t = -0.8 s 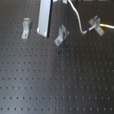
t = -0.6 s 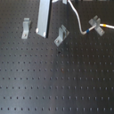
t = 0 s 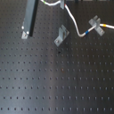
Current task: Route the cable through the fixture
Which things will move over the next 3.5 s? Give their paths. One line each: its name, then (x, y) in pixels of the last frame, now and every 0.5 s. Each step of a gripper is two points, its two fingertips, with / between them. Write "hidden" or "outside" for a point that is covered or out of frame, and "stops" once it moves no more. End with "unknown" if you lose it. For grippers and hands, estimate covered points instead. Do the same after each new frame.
white cable with colored bands: (77, 31) (77, 33) (77, 37) (77, 40) (77, 41) (78, 41) (79, 42) (79, 42)
robot gripper: (63, 9)/(65, 8) (62, 13)/(64, 12) (61, 17)/(63, 16) (59, 21)/(62, 20) (59, 23)/(61, 22) (59, 25)/(61, 24) (59, 27)/(61, 26) (59, 29)/(62, 28)

